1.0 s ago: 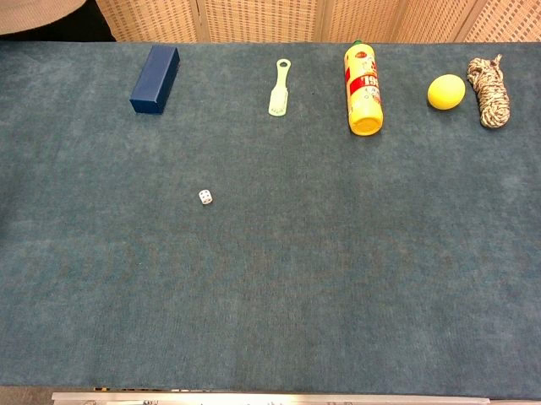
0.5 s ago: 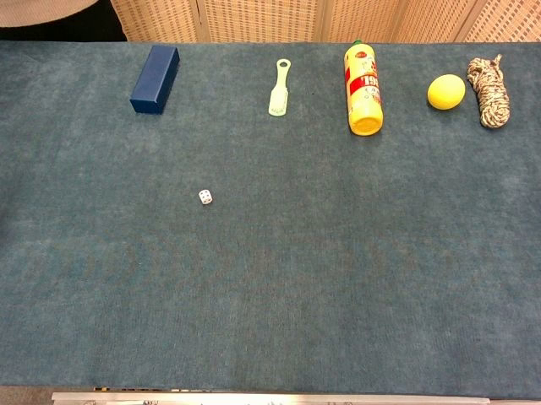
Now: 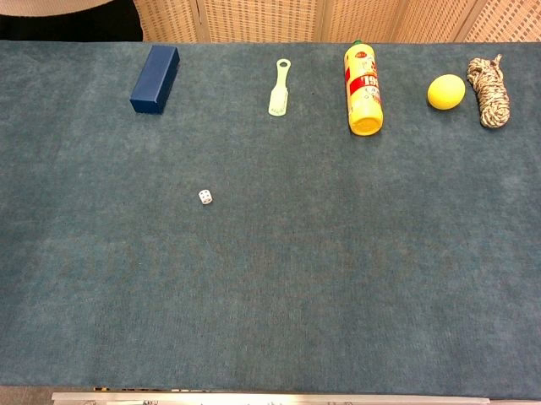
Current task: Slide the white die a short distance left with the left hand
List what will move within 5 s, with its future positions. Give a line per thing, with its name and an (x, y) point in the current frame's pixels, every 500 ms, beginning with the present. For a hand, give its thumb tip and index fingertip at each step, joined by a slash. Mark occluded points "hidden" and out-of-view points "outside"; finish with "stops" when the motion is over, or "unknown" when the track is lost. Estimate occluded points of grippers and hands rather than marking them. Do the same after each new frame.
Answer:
white die: (205, 197) (205, 197) (205, 197) (205, 197) (205, 197) (205, 197) (205, 197) (203, 197) (198, 198) (189, 200) (184, 202)
left robot hand: outside (35, 173)/(86, 153) (96, 175)/(150, 167) (144, 185)/(193, 176) (171, 196)/(214, 190) (184, 198)/(220, 195) (186, 196)/(217, 194) (184, 196)/(214, 194) (177, 196)/(207, 193) (167, 198)/(197, 196) (157, 200)/(188, 197)

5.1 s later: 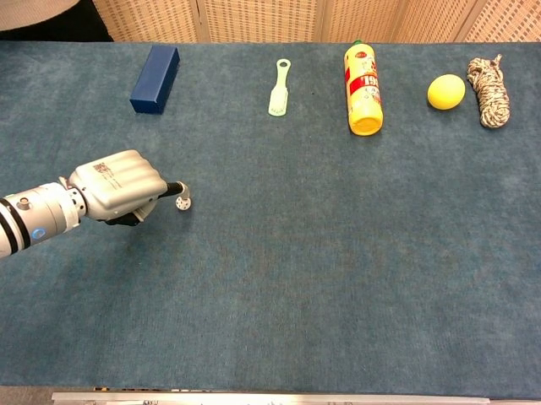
white die: (183, 202) (178, 207) (178, 207) (178, 207) (178, 207) hidden hidden hidden (172, 190) stops
left robot hand: (156, 201)/(186, 197) (151, 201)/(183, 197) (151, 203)/(186, 200) (147, 203)/(182, 200) (149, 213)/(182, 212) (152, 216)/(183, 215) (154, 215)/(183, 215) (148, 208)/(178, 209) (140, 200)/(171, 200) (136, 193)/(166, 192) (100, 175)/(135, 166)
person's hand: outside outside outside outside outside outside outside outside (74, 2)/(81, 13) (61, 2)/(68, 14) (42, 7)/(52, 22)

